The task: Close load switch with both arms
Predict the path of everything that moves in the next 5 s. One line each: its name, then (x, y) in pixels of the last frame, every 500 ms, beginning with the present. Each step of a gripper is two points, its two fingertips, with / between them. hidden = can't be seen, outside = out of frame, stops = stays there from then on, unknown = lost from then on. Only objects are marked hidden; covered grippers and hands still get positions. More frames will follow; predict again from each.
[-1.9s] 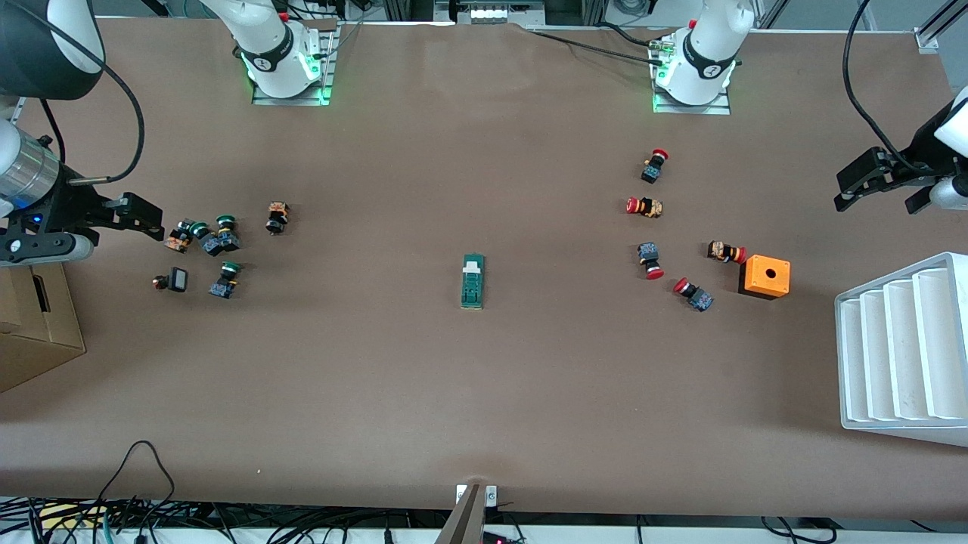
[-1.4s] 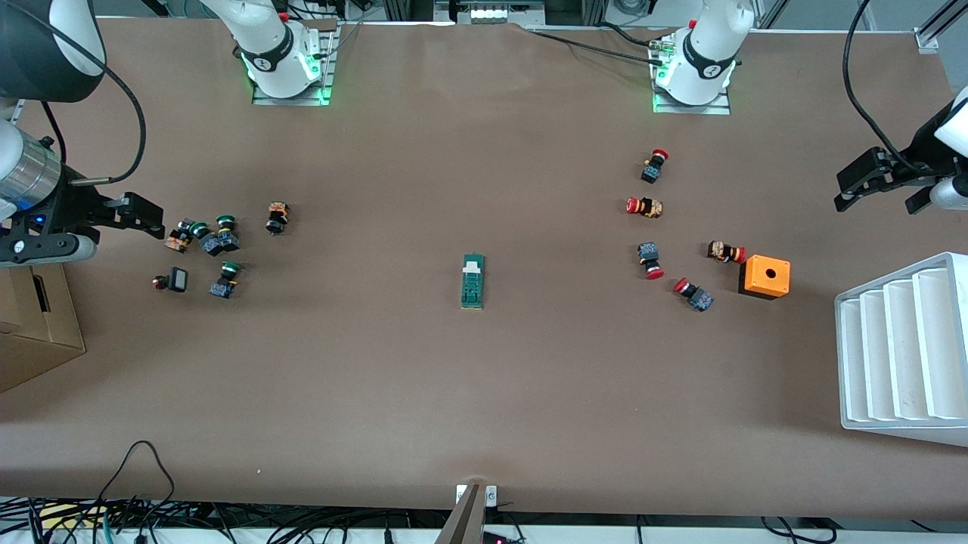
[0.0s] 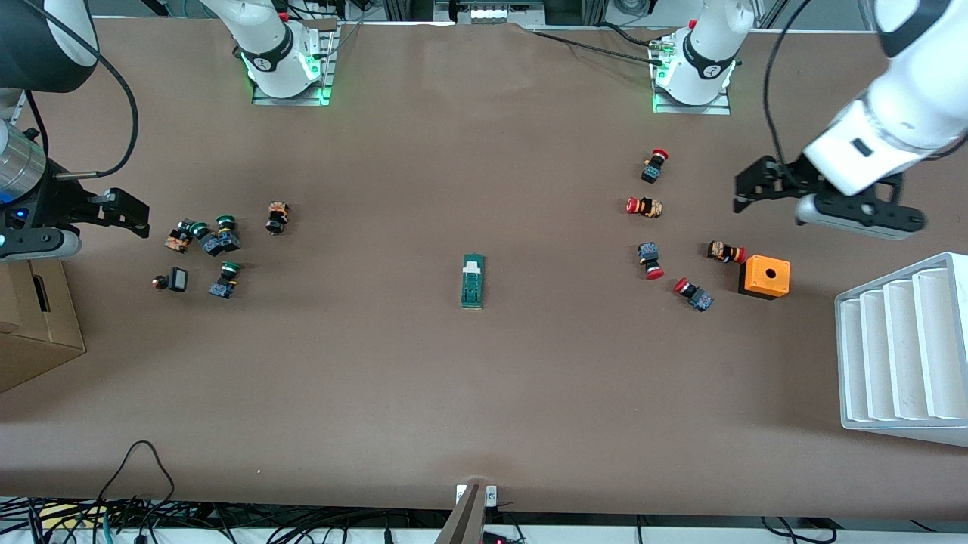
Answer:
robot's left gripper: (742, 208)/(802, 220) (655, 192)/(713, 204) (558, 187)/(613, 192) (495, 191)/(545, 192) (463, 213)/(508, 211) (453, 228)/(494, 229) (459, 246)/(498, 246) (457, 258)/(495, 257) (453, 263)/(491, 265) stops

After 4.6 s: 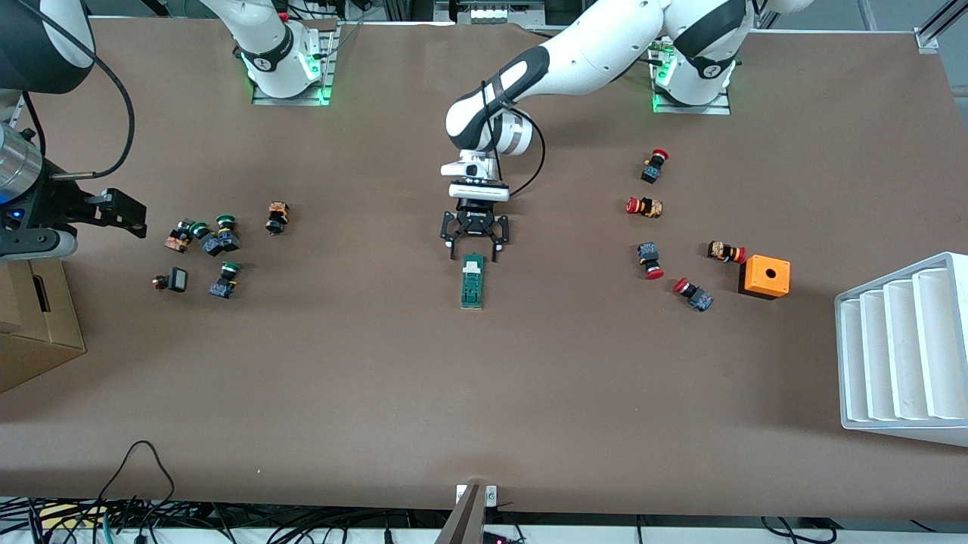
robot's right gripper: (79, 236)/(142, 232) (79, 236)/(142, 232) (79, 236)/(142, 232) (88, 236)/(149, 231) (105, 242)/(164, 227) (184, 277)/(238, 269) (289, 297)/(333, 309) (380, 292)/(408, 321) (446, 269)/(462, 303) (463, 254)/(473, 282) (469, 253)/(477, 273)

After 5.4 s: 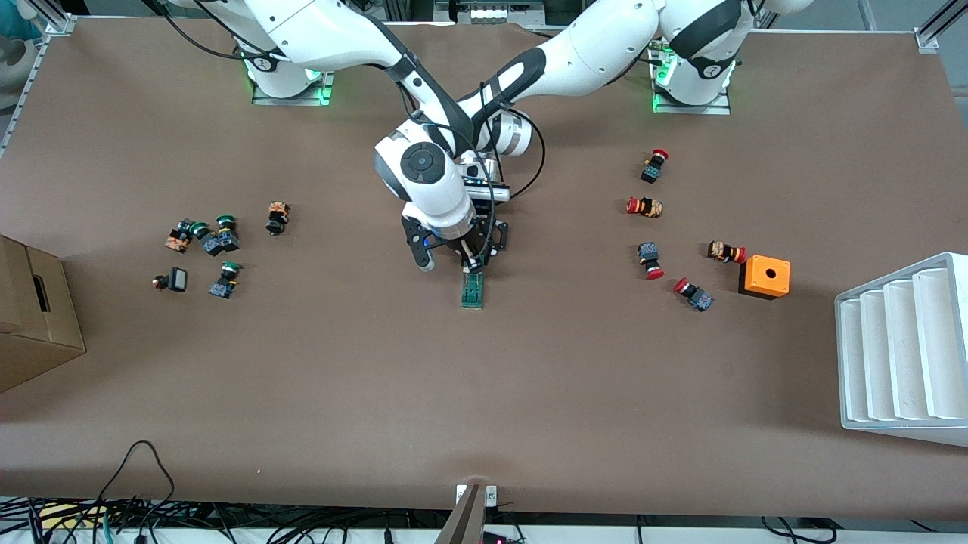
robot's right gripper: (469, 251)/(477, 269) (471, 254)/(478, 269) (471, 257)/(477, 271) (471, 260)/(476, 271) (471, 261)/(475, 269) (471, 261)/(475, 269) (469, 262)/(473, 270) (462, 273)/(465, 282) (464, 271)/(468, 280) stops

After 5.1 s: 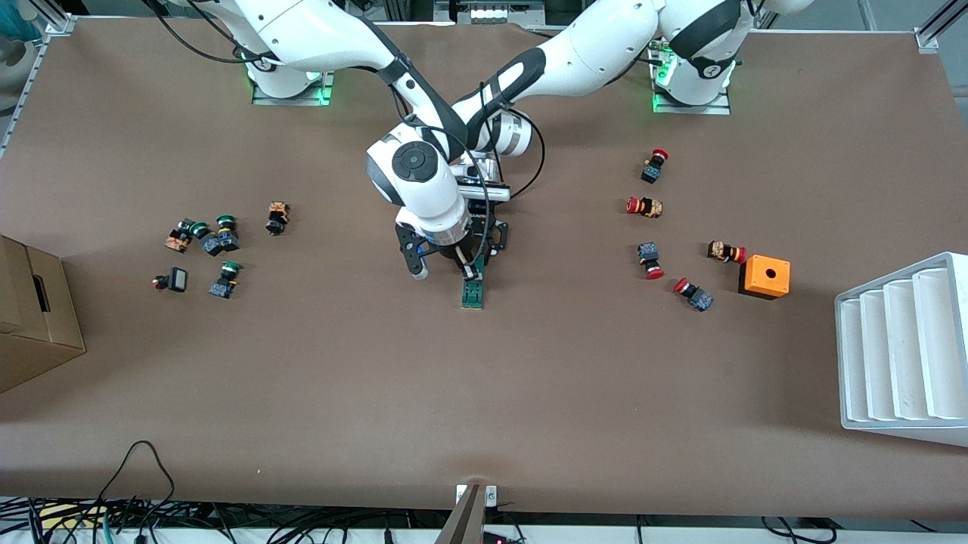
white load switch lever: (472, 274) (472, 275) (472, 278) (472, 283) (472, 292) (472, 298) stops
robot's right gripper: (469, 270)/(472, 276) (469, 271)/(471, 276) (469, 275)/(471, 280) (469, 279)/(471, 285) (467, 289)/(470, 298) (467, 294)/(470, 303) (466, 298)/(469, 307) (466, 298)/(468, 308) (441, 293)/(450, 325) (372, 278)/(392, 316) (265, 248)/(299, 279)

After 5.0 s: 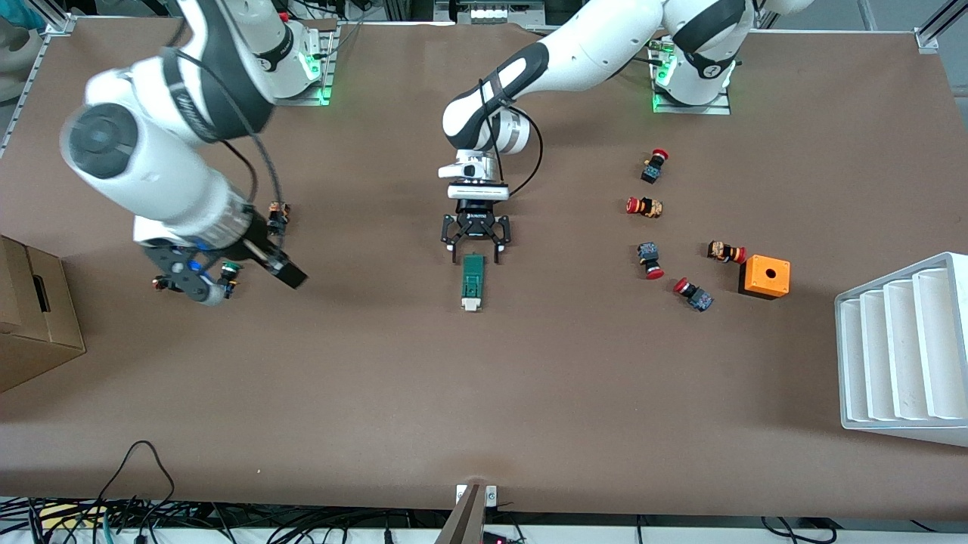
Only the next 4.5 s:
robot's left gripper: (456, 266)/(495, 266) (445, 249)/(486, 246) (478, 264)/(523, 260) (534, 277)/(583, 276) (620, 272)/(675, 272) (658, 273)/(715, 276) (730, 285)/(789, 293) (802, 274)/(867, 283) (811, 242)/(877, 250) (823, 243)/(884, 249)
robot's right gripper: (265, 248)/(299, 279) (164, 221)/(211, 238) (109, 199)/(163, 200) (128, 195)/(183, 191) (112, 196)/(168, 191) (99, 189)/(157, 184) (88, 189)/(148, 185) stops

